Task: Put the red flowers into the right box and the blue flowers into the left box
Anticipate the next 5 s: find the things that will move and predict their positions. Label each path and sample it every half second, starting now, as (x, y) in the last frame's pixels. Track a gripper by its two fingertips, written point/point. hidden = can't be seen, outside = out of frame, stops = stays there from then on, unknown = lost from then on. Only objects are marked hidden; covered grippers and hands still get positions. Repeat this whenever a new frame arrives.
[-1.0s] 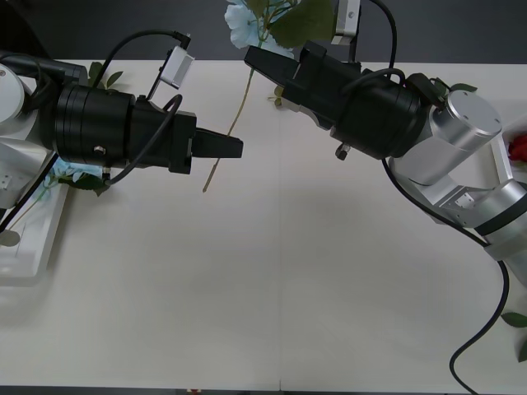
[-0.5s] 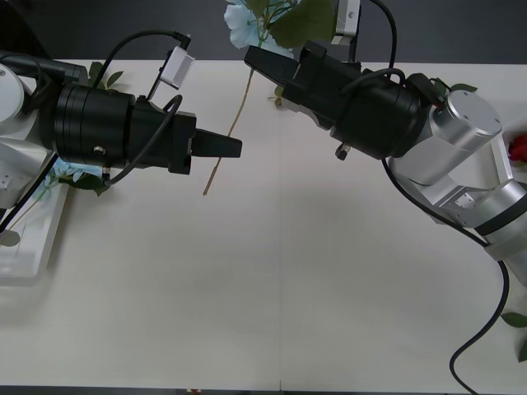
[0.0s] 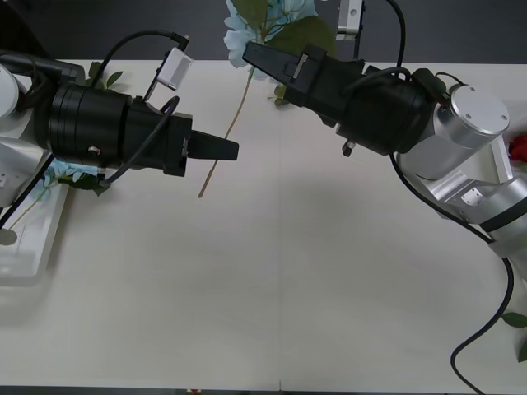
blue flower with long stem: (262, 59) (141, 57) hidden hidden hidden hidden (8, 128) (8, 128) (8, 128) hidden hidden
robot's left gripper: (237, 151)/(237, 150) (128, 131)/(128, 130) outside outside outside outside outside (14, 196)/outside (30, 192)/(34, 141) (75, 186)/(81, 135) (87, 194)/(95, 142)
robot's right gripper: (245, 46)/(257, 57) (257, 56)/(271, 62) (298, 117)/(300, 101) (308, 157)/(304, 124) stops

